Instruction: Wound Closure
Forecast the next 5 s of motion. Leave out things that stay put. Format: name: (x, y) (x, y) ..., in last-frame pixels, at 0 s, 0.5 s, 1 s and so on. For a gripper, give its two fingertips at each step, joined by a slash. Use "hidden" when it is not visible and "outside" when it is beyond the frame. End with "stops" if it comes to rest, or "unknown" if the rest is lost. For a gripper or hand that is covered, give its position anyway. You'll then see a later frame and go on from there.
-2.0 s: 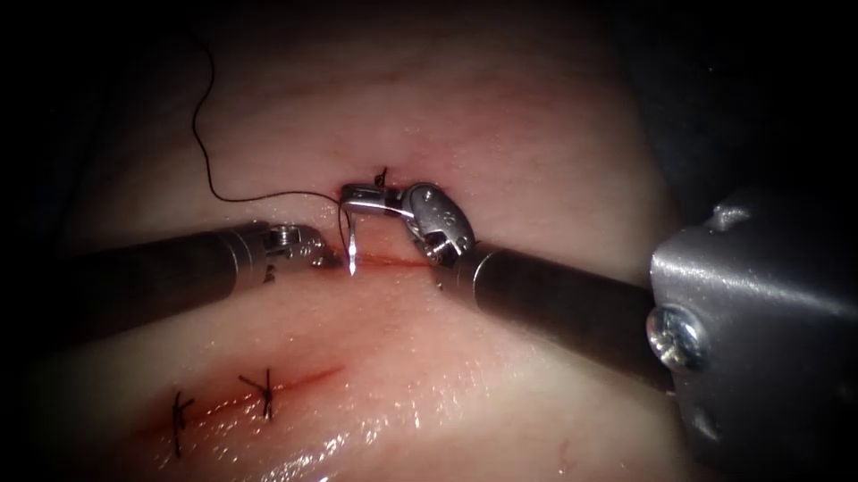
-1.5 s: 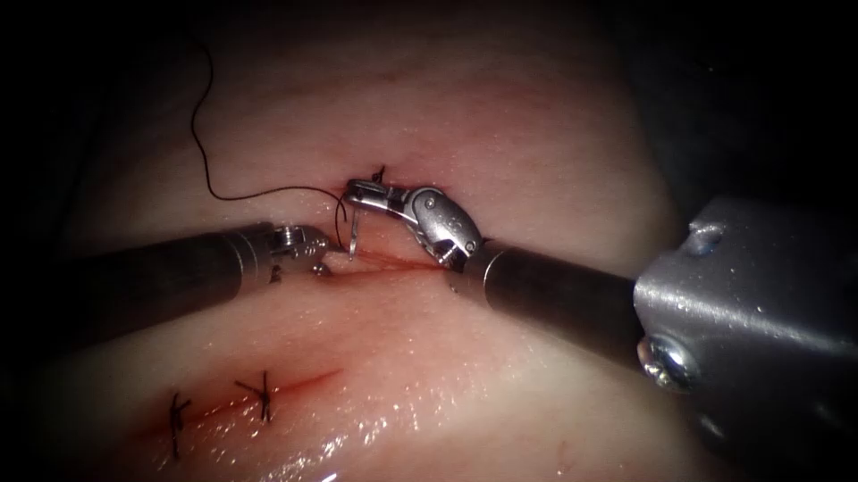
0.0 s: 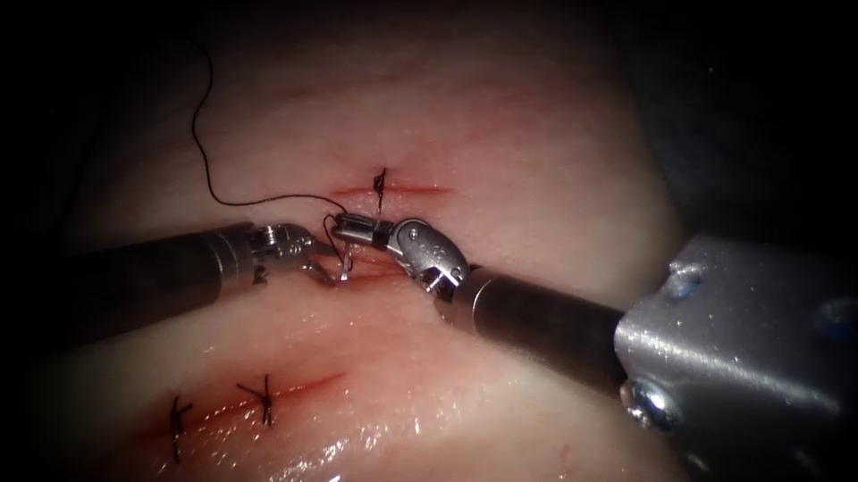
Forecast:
curved suture needle: (349, 250) (351, 251) (359, 247) (358, 246) (355, 251) (352, 256) (348, 265) (344, 276) (341, 281) stops
left gripper: (342, 256)/(334, 284) (335, 299)/(334, 321) (342, 323)/(341, 338) (340, 330)/(339, 343) (337, 335)/(336, 347) (331, 339)/(330, 349) (328, 342)/(326, 351) (327, 343)/(324, 354) (325, 345)/(322, 355) (321, 343)/(319, 353) (313, 347)/(310, 356)
right gripper: (337, 218)/(332, 232) (340, 216)/(336, 228) (350, 213)/(346, 224) (350, 214)/(346, 224) (345, 221)/(342, 230) (342, 225)/(338, 235) (345, 231)/(339, 242) (345, 237)/(338, 251) (340, 245)/(335, 258) (341, 250)/(336, 262) (334, 255)/(330, 265)

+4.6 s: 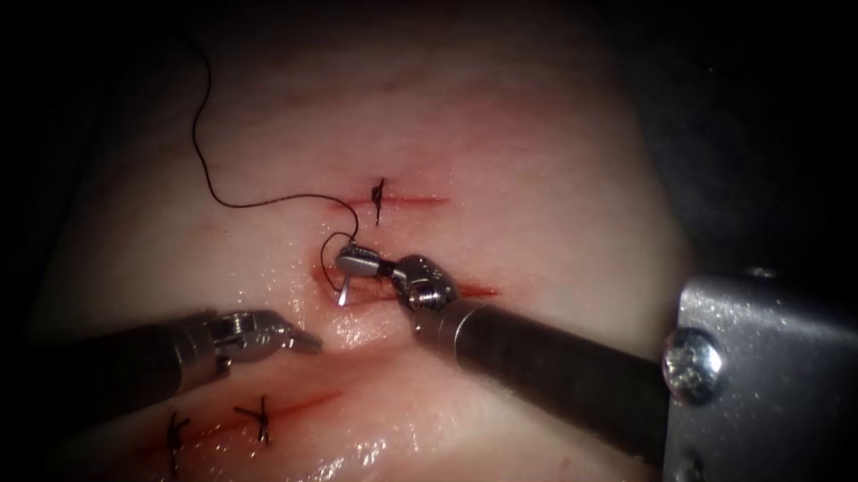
curved suture needle: (345, 287) (342, 287) (347, 291) (331, 311) (334, 308) (340, 291) (345, 275) (351, 258) (347, 272) (343, 285) (334, 316)
left gripper: (320, 343)/(318, 352) (311, 348)/(308, 357) (315, 352)/(311, 361) (315, 351)/(311, 360) (314, 345)/(310, 355) (332, 328)/(330, 340) (351, 310)/(350, 324) (370, 292)/(370, 309) (364, 294)/(362, 308) (358, 296)/(354, 307) (349, 315)/(345, 323)
right gripper: (342, 250)/(337, 262) (332, 256)/(328, 265) (338, 266)/(335, 273) (324, 301)/(322, 308) (331, 292)/(328, 299) (355, 279)/(353, 286) (379, 266)/(377, 274) (402, 253)/(401, 261) (390, 262)/(393, 285) (378, 270)/(385, 309) (359, 284)/(369, 331)

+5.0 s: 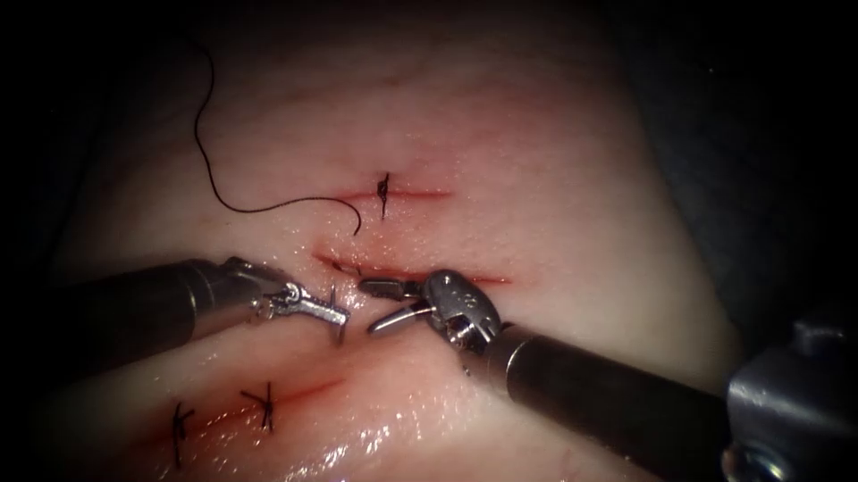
curved suture needle: (334, 316) (322, 332) (322, 316) (322, 300) (323, 315) (319, 356) (265, 333) (239, 313) (220, 295) (224, 290) (221, 279)
black suture thread: (247, 182) (249, 182) (249, 181) (248, 179) (249, 182) (269, 195) (271, 195) (270, 194) (268, 191) (279, 213) (286, 224)
left gripper: (349, 315)/(345, 323) (318, 340)/(312, 355) (312, 337)/(307, 354) (306, 335)/(302, 353) (307, 357)/(303, 375) (303, 398)/(299, 416) (250, 373)/(248, 392) (225, 353)/(223, 371) (206, 333)/(205, 352) (209, 326)/(209, 344) (207, 312)/(207, 329)
right gripper: (359, 284)/(369, 331) (350, 292)/(362, 341) (343, 278)/(351, 329) (337, 265)/(341, 316) (347, 284)/(347, 295) (339, 363)/(341, 374) (349, 303)/(355, 350) (346, 287)/(350, 323) (339, 283)/(341, 295) (321, 344)/(323, 356) (309, 381)/(312, 397)

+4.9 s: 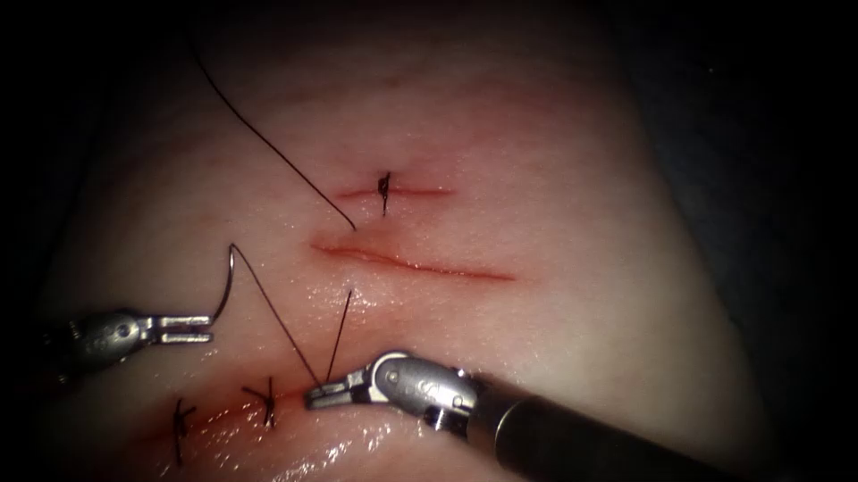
curved suture needle: (227, 287) (200, 249) (173, 212) (183, 217) (195, 222) (213, 225) (206, 220) (169, 197) (172, 198) (181, 202) (190, 208)
black suture thread: (287, 230) (282, 201) (276, 171) (282, 194) (287, 220) (286, 260) (307, 201) (303, 178) (315, 170) (324, 193) (330, 243)
left gripper: (212, 320)/(212, 337) (186, 278)/(188, 295) (161, 237)/(164, 253) (172, 244)/(175, 261) (182, 251)/(185, 268) (185, 253)/(189, 270) (176, 249)/(180, 265) (142, 228)/(147, 244) (147, 228)/(153, 244) (157, 232)/(161, 248) (166, 237)/(171, 255)
right gripper: (306, 394)/(308, 406) (322, 330)/(328, 361) (338, 266)/(347, 317) (331, 317)/(337, 346) (320, 377)/(323, 388) (294, 474)/(298, 480) (334, 320)/(351, 376) (351, 272)/(363, 325) (339, 284)/(342, 296) (355, 350)/(359, 360) (358, 460)/(365, 470)

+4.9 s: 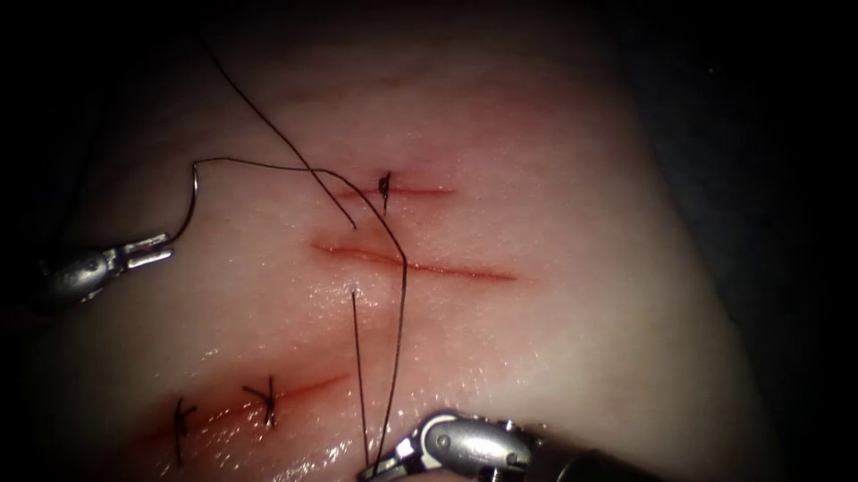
black suture thread: (328, 246) (334, 227) (340, 208) (343, 198) (341, 200) (341, 207) (344, 216) (349, 227) (369, 224) (390, 219) (397, 217)
right gripper: (359, 475)/(365, 480) (354, 398)/(366, 421) (349, 320)/(367, 359) (345, 277)/(362, 317) (342, 288)/(349, 304) (350, 313)/(355, 323) (362, 333)/(371, 355) (374, 343)/(392, 392) (454, 315)/(467, 369) (545, 279)/(548, 334) (615, 258)/(611, 311)

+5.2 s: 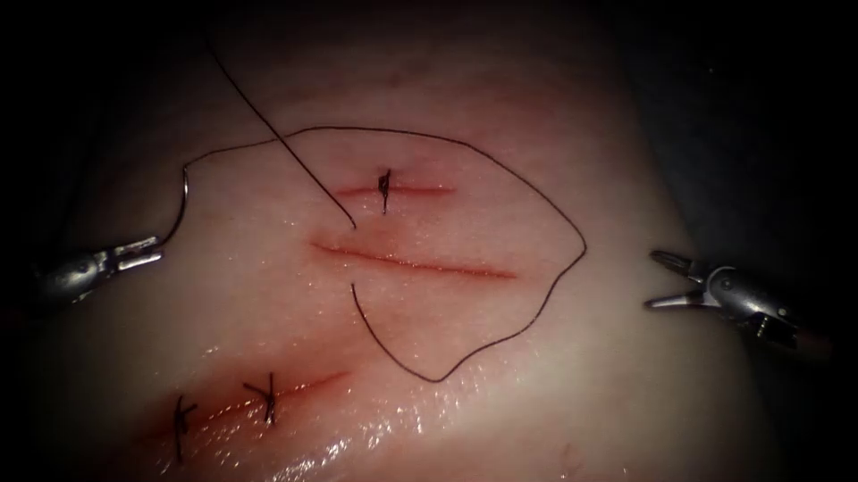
curved suture needle: (181, 210) (202, 212) (206, 210) (206, 213) (208, 215) (209, 217) (216, 220) stops
black suture thread: (391, 213) (399, 210) (398, 210) (398, 210) (399, 214) (401, 218) (409, 257) (408, 260) (408, 260) (410, 269) (412, 274)
left gripper: (157, 240)/(161, 256) (177, 242)/(181, 260) (181, 241)/(185, 258) (181, 243)/(185, 261) (182, 246)/(187, 264) (184, 248)/(189, 265) (190, 248)/(194, 265) stops
right gripper: (652, 253)/(646, 305) (590, 242)/(587, 301) (464, 254)/(475, 308) (391, 261)/(405, 312) (373, 287)/(383, 320) (370, 316)/(374, 327) (425, 478)/(432, 480) (374, 319)/(399, 371) (341, 272)/(363, 321) (369, 374)/(382, 398) (385, 428)/(391, 439)

